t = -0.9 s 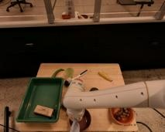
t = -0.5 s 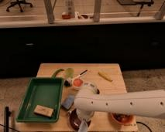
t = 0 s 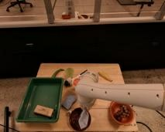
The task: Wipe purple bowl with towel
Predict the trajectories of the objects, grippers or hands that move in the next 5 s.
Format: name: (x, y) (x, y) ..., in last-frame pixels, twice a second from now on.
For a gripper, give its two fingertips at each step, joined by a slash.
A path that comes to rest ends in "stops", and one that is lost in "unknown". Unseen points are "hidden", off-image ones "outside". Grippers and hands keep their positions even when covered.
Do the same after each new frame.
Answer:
light blue-grey towel: (84, 119) (77, 121) (76, 124) (83, 122) (81, 120) (76, 122) (80, 123) (83, 120) (82, 120) (82, 121) (82, 121)
robot's right gripper: (86, 111)/(85, 111) (77, 111)/(76, 111) (76, 119)/(75, 119) (86, 117)/(85, 117) (83, 111)/(81, 111) (75, 116)/(74, 116) (80, 118)/(78, 118) (84, 113)/(83, 113) (82, 112)/(81, 112) (82, 114)/(81, 114) (82, 114)/(81, 114)

